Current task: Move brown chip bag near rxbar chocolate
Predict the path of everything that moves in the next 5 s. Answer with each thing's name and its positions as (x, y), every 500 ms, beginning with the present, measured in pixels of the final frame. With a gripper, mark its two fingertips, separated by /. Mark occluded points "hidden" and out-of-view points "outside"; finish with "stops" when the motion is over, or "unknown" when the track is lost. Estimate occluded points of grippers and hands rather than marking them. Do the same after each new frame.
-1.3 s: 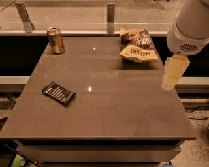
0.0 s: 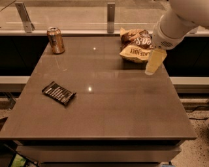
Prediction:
robot gripper with yellow fingers: (149, 73)/(153, 33) (143, 71)/(149, 33) (139, 72)/(146, 36) (136, 74)/(144, 39) (134, 73)/(142, 39) (132, 71)/(140, 39) (132, 69)/(139, 40) (133, 65)/(139, 42) (135, 60)/(138, 45) (135, 56)/(137, 49) (136, 54)/(137, 49)

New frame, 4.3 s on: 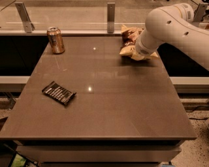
brown chip bag: (138, 43) (139, 44) (137, 43) (135, 41) (133, 40) (129, 37) (122, 37) (116, 41) (108, 48) (99, 54) (92, 57)
robot gripper with yellow fingers: (135, 56)/(137, 49) (136, 54)/(137, 49) (135, 51)/(136, 46) (133, 47)/(134, 42) (132, 43)/(133, 38) (128, 41)/(129, 37) (122, 41)/(123, 37) (117, 46)/(118, 41) (111, 53)/(112, 48) (104, 58)/(105, 53) (99, 61)/(100, 55)

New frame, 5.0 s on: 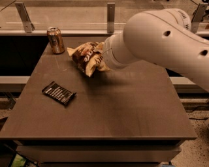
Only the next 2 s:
brown chip bag: (92, 57) (86, 61) (83, 66) (84, 68) (84, 69)
robot gripper with yellow fingers: (99, 61)/(100, 55) (95, 63)/(96, 57) (93, 67)/(94, 61) (95, 72)/(95, 63) (96, 78)/(92, 63)

